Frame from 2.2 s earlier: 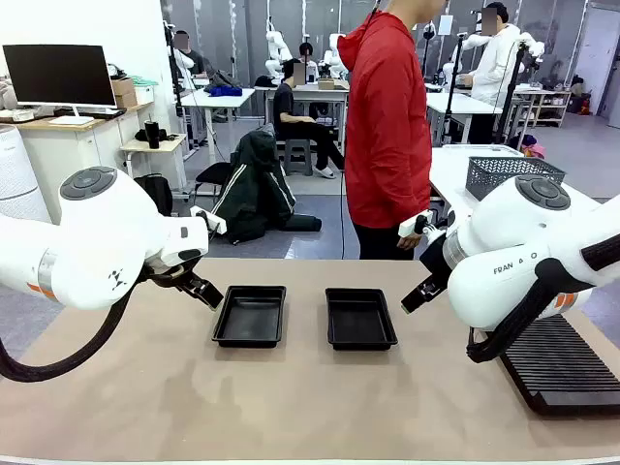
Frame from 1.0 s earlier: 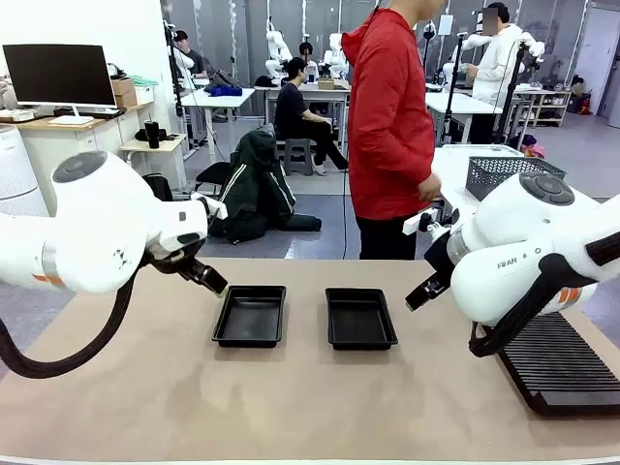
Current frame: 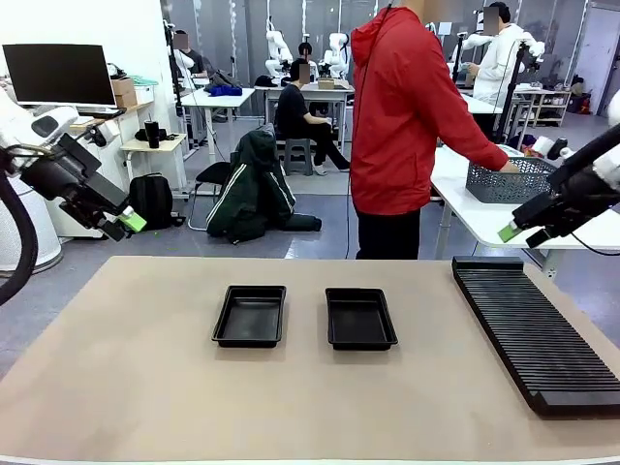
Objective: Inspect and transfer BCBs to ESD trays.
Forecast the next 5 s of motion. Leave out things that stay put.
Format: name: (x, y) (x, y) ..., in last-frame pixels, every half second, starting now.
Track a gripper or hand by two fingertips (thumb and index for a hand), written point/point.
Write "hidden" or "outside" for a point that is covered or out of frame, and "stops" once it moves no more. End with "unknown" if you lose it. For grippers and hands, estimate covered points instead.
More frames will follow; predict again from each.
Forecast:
green circuit board: hidden hidden (523, 146) (506, 132) (492, 126) (492, 120) (494, 115) (494, 117) (492, 124) stops
hand on the left: (519, 175)/(522, 182) (524, 159)/(526, 168) (529, 142)/(529, 154) (515, 121)/(517, 131) (499, 119)/(502, 128) (498, 113)/(505, 121) (478, 129)/(480, 137) (471, 134)/(471, 143) (479, 128)/(477, 137) (485, 125)/(484, 133) (490, 123)/(491, 130)
hand on the right: outside outside outside (502, 115)/(511, 113) (490, 116)/(498, 116) (484, 111)/(494, 109) (483, 114)/(500, 100) (483, 118)/(501, 104) (483, 121)/(498, 115) (481, 120)/(492, 117) (478, 118)/(487, 117)
robot's left gripper: (140, 229)/(122, 238) (120, 223)/(100, 239) (73, 199)/(50, 216) (54, 186)/(31, 203) (49, 176)/(26, 193) (50, 176)/(28, 193) (40, 168)/(11, 185) (25, 151)/outside (32, 138)/outside (41, 135)/(7, 151) (26, 130)/outside
robot's right gripper: (529, 245)/(503, 238) (566, 242)/(544, 226) (618, 219)/(595, 198) outside outside stops

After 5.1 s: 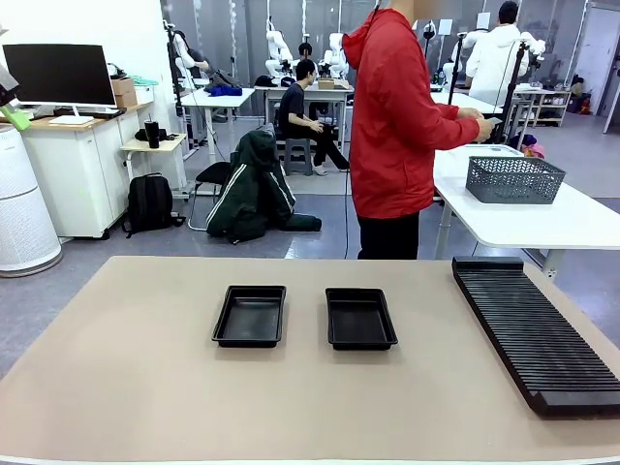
green circuit board: (491, 121) (491, 121) (490, 124) (494, 120) (496, 116) (496, 117) (497, 120) (495, 120) (484, 118) (470, 136) (492, 180)
hand on the left: (491, 122)/(492, 130) (491, 122)/(492, 130) (494, 126)/(494, 133) (497, 124)/(500, 132) (497, 119)/(500, 128) (496, 120)/(497, 129) (498, 125)/(497, 132) (496, 123)/(497, 131) (484, 119)/(489, 130) (451, 141)/(454, 152) (401, 179)/(402, 188)
hand on the right: (478, 117)/(485, 117) (478, 117)/(485, 117) outside outside outside outside outside outside (462, 116)/(471, 114) (465, 130)/(473, 131) (492, 172)/(502, 172)
robot's left gripper: (26, 131)/outside (23, 136)/outside (11, 146)/outside (7, 137)/outside (5, 118)/outside stops

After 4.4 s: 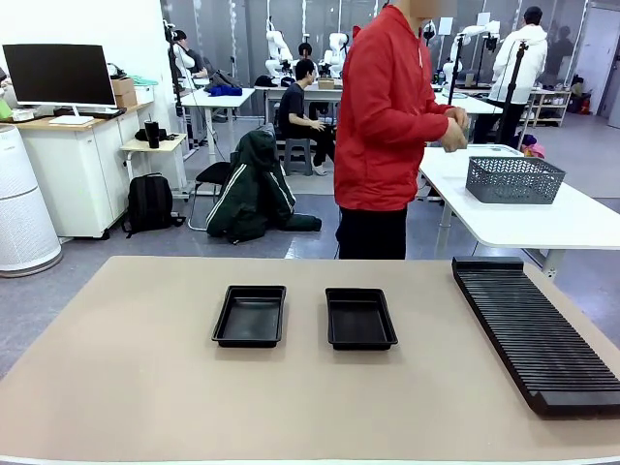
green circuit board: (465, 127) (488, 172) (511, 216) (529, 256) (528, 277) (527, 297) stops
hand on the left: (461, 134)/(465, 145) (411, 171)/(412, 181) (360, 209)/(360, 217) (320, 239)/(318, 245) (321, 239)/(319, 245) (322, 238)/(321, 244) (317, 246)/(315, 252) (312, 253)/(308, 260) (347, 252)/(343, 261) (418, 200)/(414, 209) (489, 149)/(486, 158)
hand on the right: (459, 122)/(467, 123) (487, 164)/(496, 164) (514, 205)/(525, 205) (535, 242)/(548, 242) (532, 261)/(546, 265) (529, 279)/(544, 289) (479, 222)/(489, 226) (422, 215)/(422, 222) (423, 204)/(422, 212) outside outside
robot's right gripper: outside outside outside outside outside outside outside outside outside outside (596, 151)/(579, 153)

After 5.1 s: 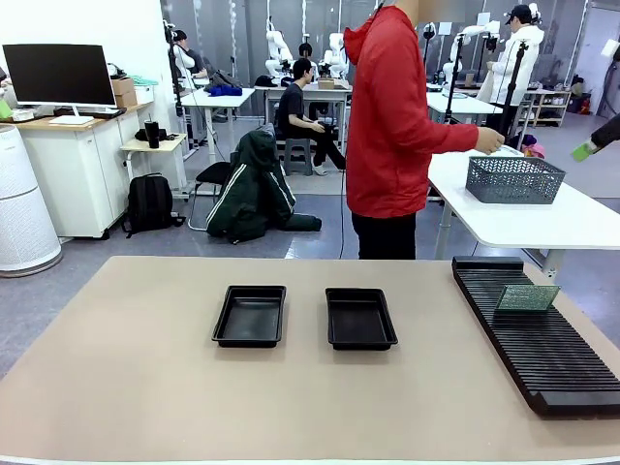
green circuit board: hidden hidden hidden hidden (532, 158) (508, 130) (498, 127) stops
hand on the left: (503, 139)/(500, 147) (510, 156)/(510, 164) (516, 174)/(519, 181) (528, 159)/(528, 169) (541, 144)/(538, 157) (516, 120)/(517, 131) (502, 118)/(506, 129) (492, 126)/(494, 136) (480, 136)/(478, 145) (480, 134)/(478, 142) (489, 129)/(488, 138)
hand on the right: outside outside outside outside outside (492, 111)/(502, 111) (492, 114)/(501, 113) (489, 120)/(503, 113) (484, 127)/(506, 112) (483, 124)/(504, 111) (480, 121)/(493, 115)
robot's right gripper: (587, 152)/(572, 159) (548, 169)/(547, 192) (532, 203)/(543, 232) (531, 233)/(549, 263) (530, 254)/(550, 284) (528, 265)/(547, 294) (528, 274)/(545, 304) (528, 275)/(545, 305) (528, 275)/(545, 305) (527, 278)/(538, 300) (525, 289)/(531, 301)

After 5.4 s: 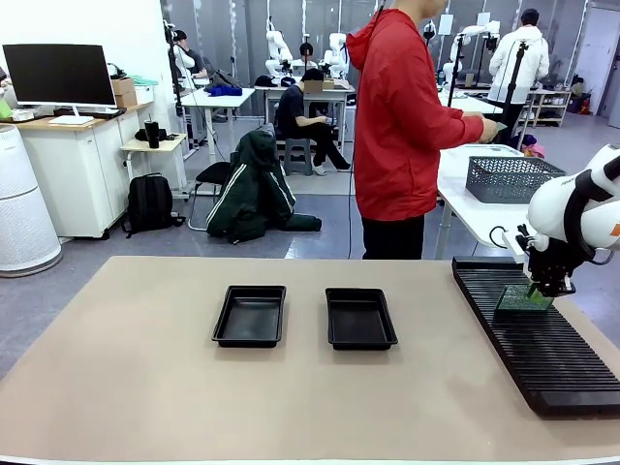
green circuit board: (527, 297) (528, 298) (528, 298) (544, 275) (559, 256) (576, 229) (585, 213) (586, 209) (586, 210) (562, 210) (513, 193)
green circuit board: (495, 127) (495, 128) (495, 130) (495, 132) (495, 133) (501, 123) (504, 120) (501, 125) (501, 124) (495, 129) (477, 120)
hand on the left: (497, 126)/(495, 135) (497, 127)/(495, 136) (498, 128)/(496, 136) (503, 130)/(498, 138) (505, 132)/(500, 140) (504, 122)/(502, 132) (503, 120)/(502, 130) (503, 127)/(500, 134) (504, 127)/(500, 134) (501, 124)/(498, 134) (475, 116)/(480, 129)
robot's right gripper: (531, 295)/(533, 298) (531, 295)/(531, 296) (531, 295)/(531, 296) (546, 277)/(547, 278) (562, 252)/(562, 252) (583, 223)/(584, 223) (593, 207)/(594, 207) (591, 206)/(592, 207) (591, 207)/(591, 208) (566, 206)/(566, 206) (519, 185)/(519, 185)

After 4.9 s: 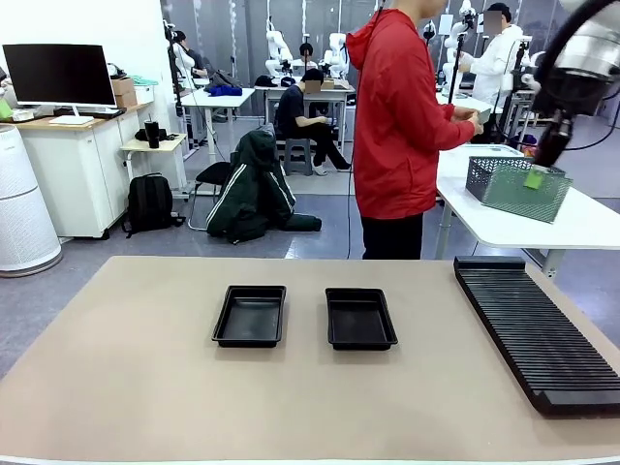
green circuit board: (526, 193) (460, 193) (394, 192) (335, 219) (274, 236) (252, 256) (246, 279) (245, 294) stops
hand on the left: (477, 115)/(481, 129) (469, 121)/(472, 131) (434, 189)/(426, 198) (409, 213)/(403, 220) (395, 223)/(389, 230) (433, 198)/(430, 206) (479, 162)/(478, 171) outside outside outside outside
hand on the right: (469, 117)/(478, 113) (463, 119)/(470, 118) (478, 155)/(485, 155) (478, 153)/(485, 155) (437, 145)/(443, 141) (435, 148)/(440, 145) outside outside outside outside outside
robot's right gripper: (530, 188)/(530, 188) (462, 186)/(461, 186) (396, 185)/(395, 185) (341, 212)/(340, 212) (278, 228)/(277, 228) (251, 250)/(250, 249) (250, 274)/(249, 273) (251, 286)/(250, 285) stops

